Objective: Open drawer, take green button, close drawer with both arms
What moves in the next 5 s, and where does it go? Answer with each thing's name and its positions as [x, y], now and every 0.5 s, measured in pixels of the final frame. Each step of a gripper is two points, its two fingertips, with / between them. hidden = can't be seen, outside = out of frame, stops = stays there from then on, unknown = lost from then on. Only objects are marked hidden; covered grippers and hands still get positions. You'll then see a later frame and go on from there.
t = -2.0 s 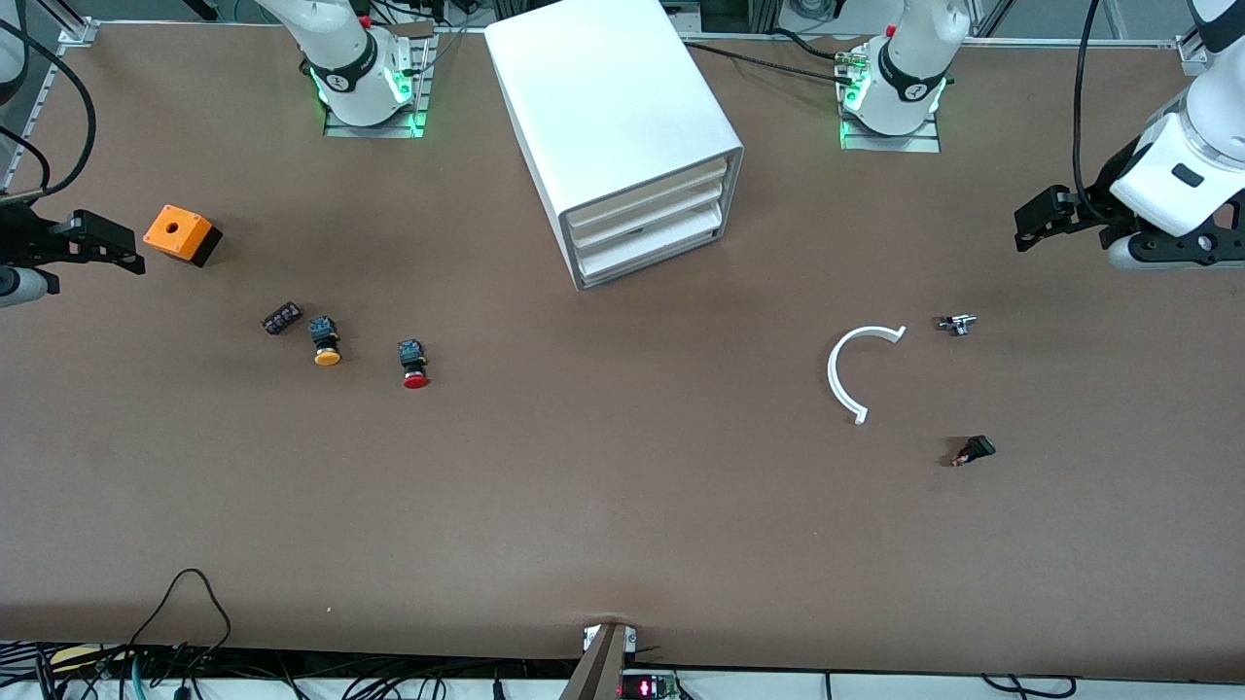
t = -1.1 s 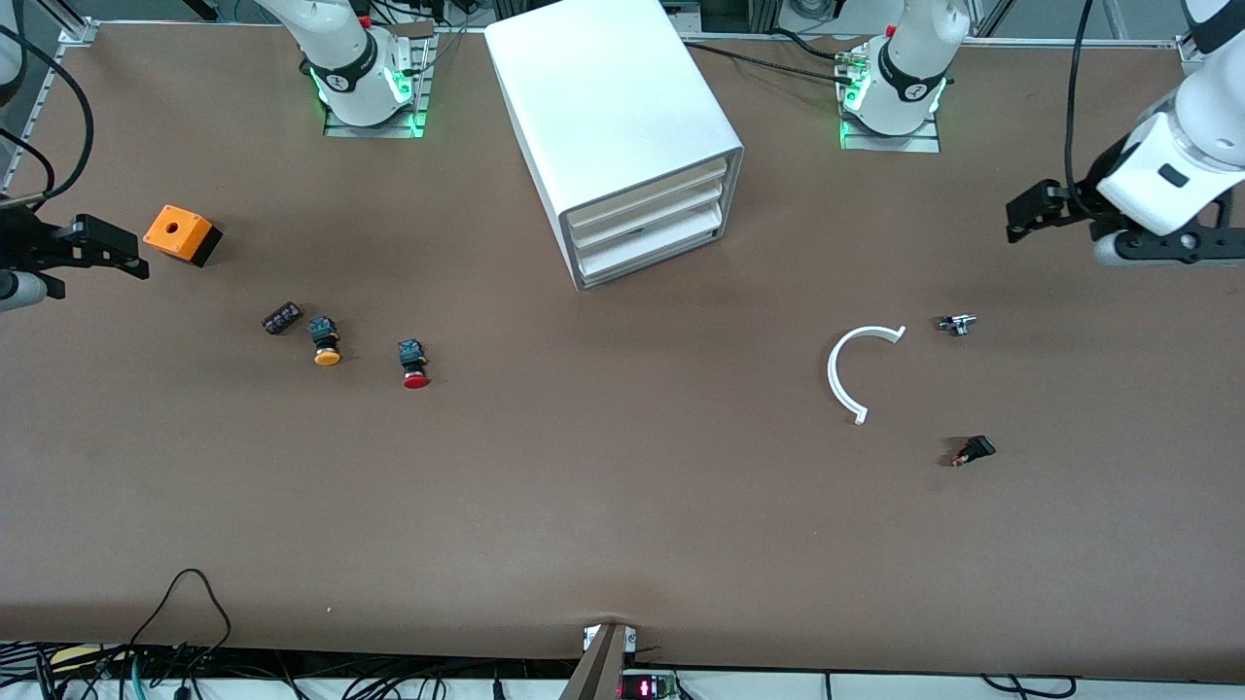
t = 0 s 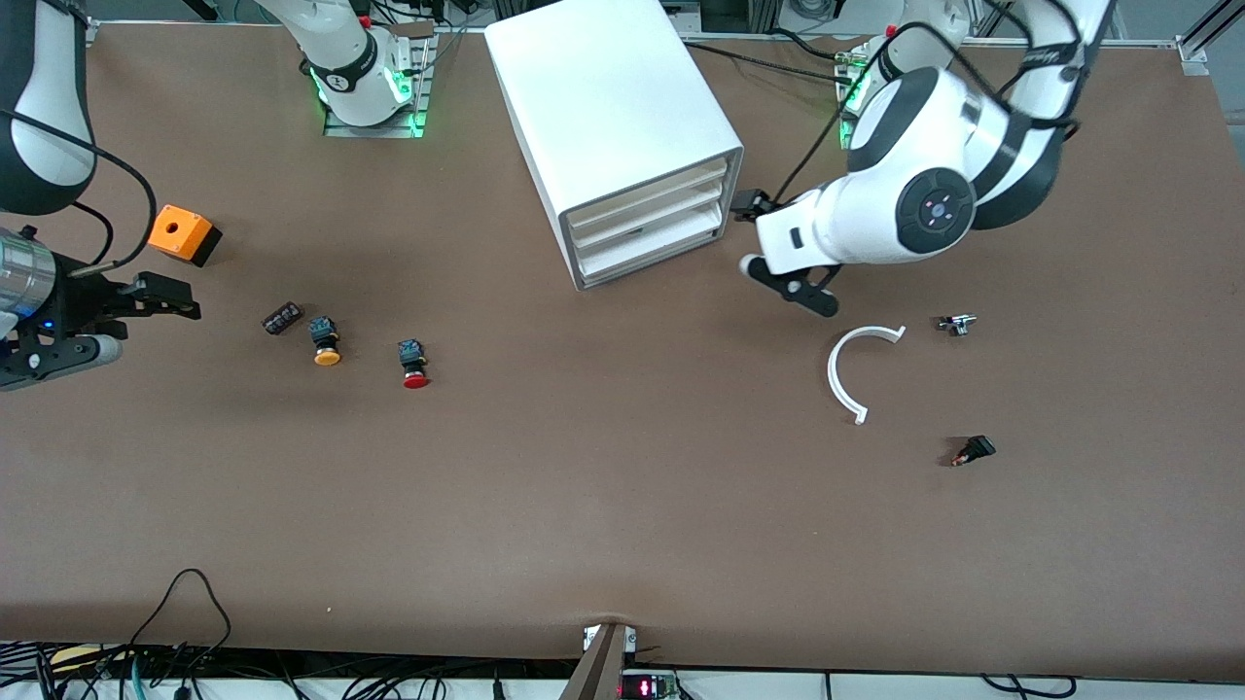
white drawer: [634, 202] [634, 202] [634, 202] [634, 202] [634, 202] [634, 202] [635, 205] [642, 220] [655, 244] [664, 261] [665, 264]
green push button: hidden hidden hidden hidden hidden hidden hidden [640, 244] [651, 268] [657, 287] [657, 290]
robot's left gripper: [737, 215]/[788, 244] [699, 218]/[736, 255] [683, 232]/[709, 267] [673, 233]/[691, 267] [664, 220]/[680, 253] [662, 222]/[670, 238] [664, 225]/[665, 229] [680, 248]/[682, 251] [695, 274]/[697, 278] [705, 297]/[711, 309] [722, 298]/[740, 336]
robot's right gripper: [128, 332]/[195, 314] [198, 364]/[264, 338] [275, 367]/[329, 331] [339, 365]/[390, 321] [377, 371]/[426, 324] [387, 375]/[435, 327] [383, 378]/[431, 331] [384, 381]/[432, 334] [423, 389]/[469, 338] [495, 369]/[531, 313] [526, 363]/[552, 304]

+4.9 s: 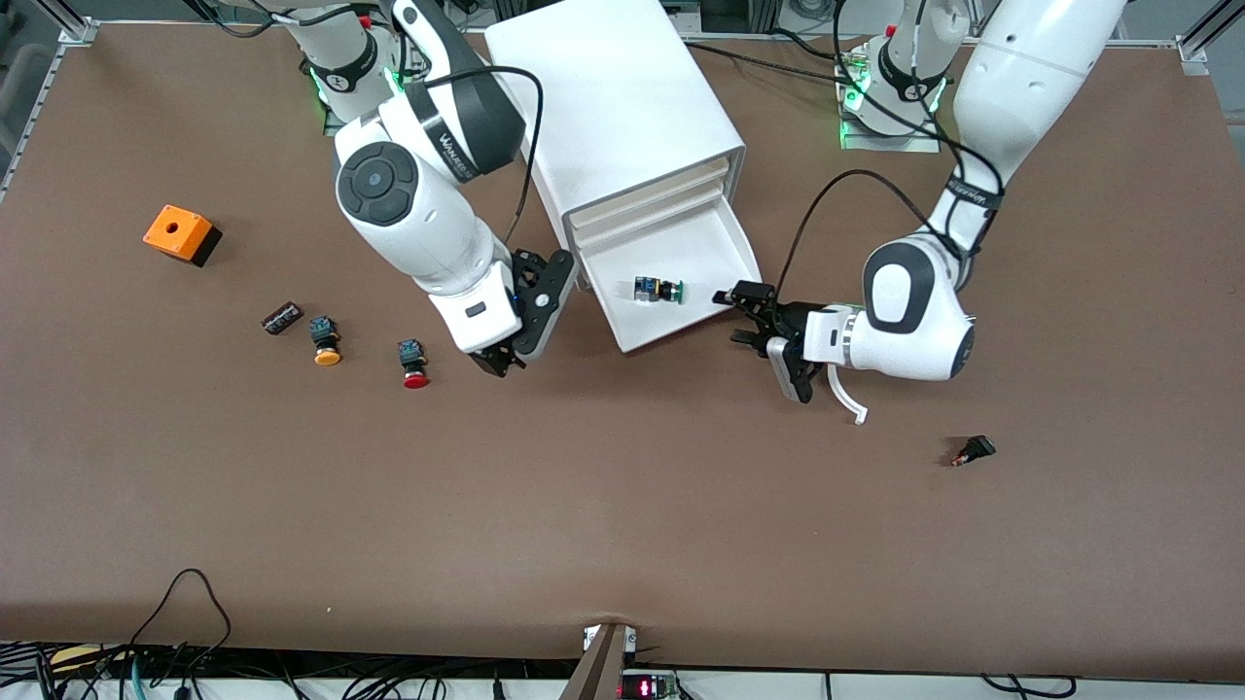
robot's left gripper: [714, 300]/[730, 334] [761, 283]/[793, 325] [888, 287]/[941, 324] [958, 278]/[1032, 304] [998, 251]/[1081, 273] [1053, 251]/[1138, 264] [1047, 239]/[1130, 244] stops
robot's right gripper: [518, 364]/[546, 306] [561, 360]/[580, 301] [602, 338]/[614, 282] [614, 343]/[625, 290] [628, 335]/[642, 285] [642, 323]/[653, 273] [640, 321]/[652, 271] [640, 323]/[651, 274] [641, 326]/[652, 277] [644, 325]/[654, 283] [649, 317]/[654, 295]

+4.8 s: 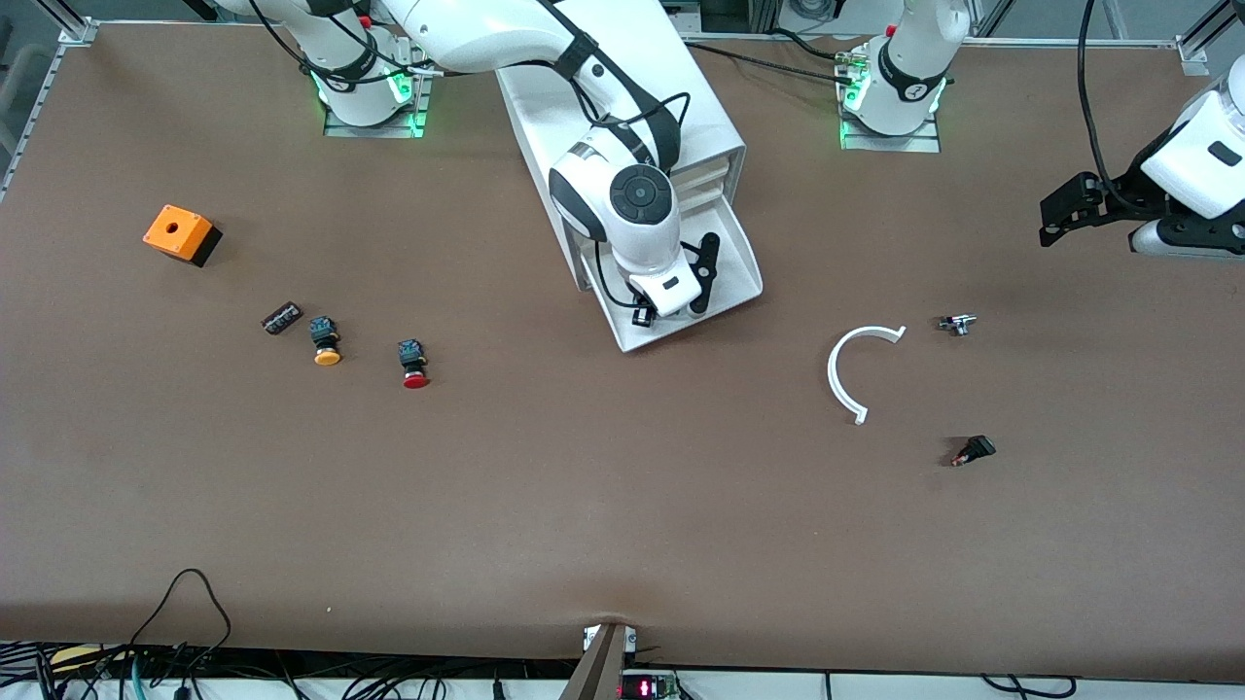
green push button: hidden hidden [657, 305] [652, 310] [611, 346] hidden hidden hidden hidden hidden [379, 430]
robot's left gripper: [1045, 240]/[1127, 245] [1045, 240]/[1128, 244] [1046, 240]/[1128, 244] [1046, 240]/[1129, 244] [1020, 241]/[1101, 243] [916, 257]/[988, 256] [806, 286]/[869, 270] [721, 334]/[776, 317] [681, 352]/[731, 334] [672, 348]/[720, 331] [669, 341]/[716, 323]
robot's right gripper: [648, 318]/[654, 293] [650, 316]/[653, 299] [648, 318]/[651, 302] [653, 314]/[657, 296] [604, 354]/[610, 337] [530, 396]/[543, 380] [449, 417]/[465, 402] [412, 424]/[428, 411] [367, 427]/[383, 413] [363, 430]/[378, 417] [366, 437]/[383, 422]

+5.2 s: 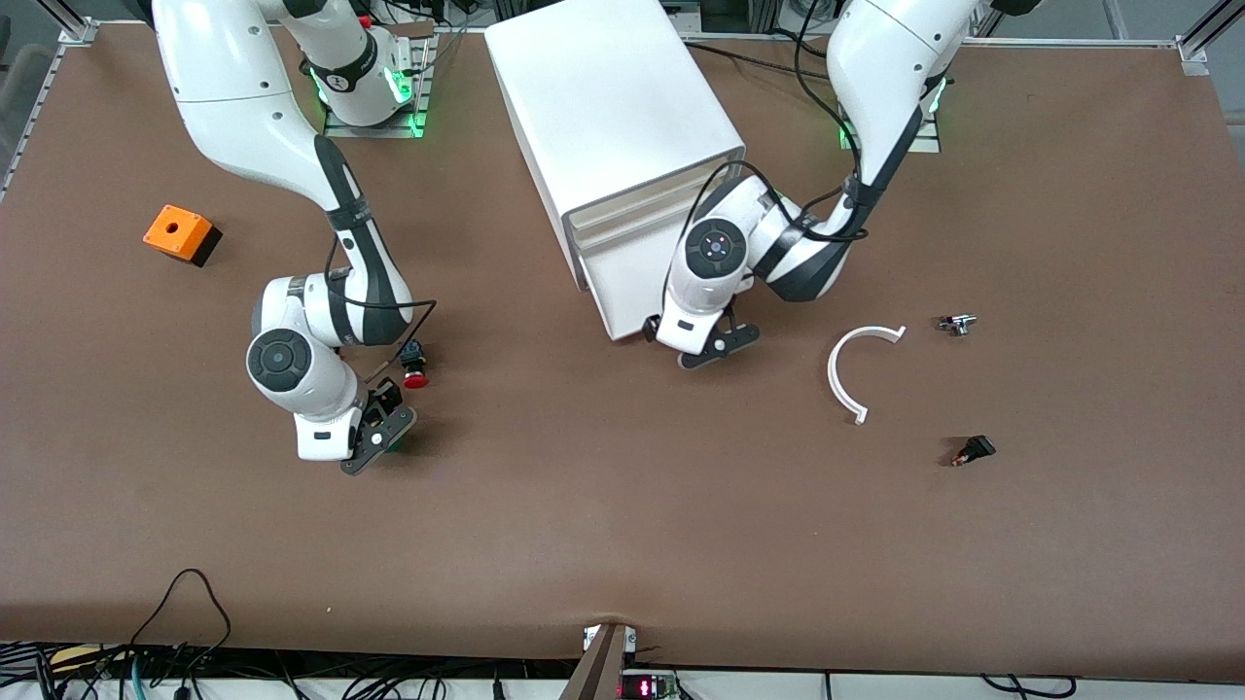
white drawer: [657, 253] [641, 221] [636, 208] stops
robot's left gripper: [661, 333]/[706, 313] [636, 297]/[682, 278] [626, 267]/[672, 249] [622, 260]/[667, 242] [625, 263]/[672, 244] [678, 293]/[733, 273] [802, 315]/[867, 317] [952, 296]/[1020, 307] [1000, 262]/[1077, 271] stops
robot's right gripper: [361, 440]/[386, 417] [338, 436]/[382, 397] [312, 412]/[361, 370] [287, 371]/[347, 338] [192, 358]/[261, 330] [115, 315]/[188, 291] [61, 288]/[142, 265] [64, 262]/[143, 239] [47, 253]/[130, 229] [58, 267]/[140, 245] [64, 243]/[145, 221]

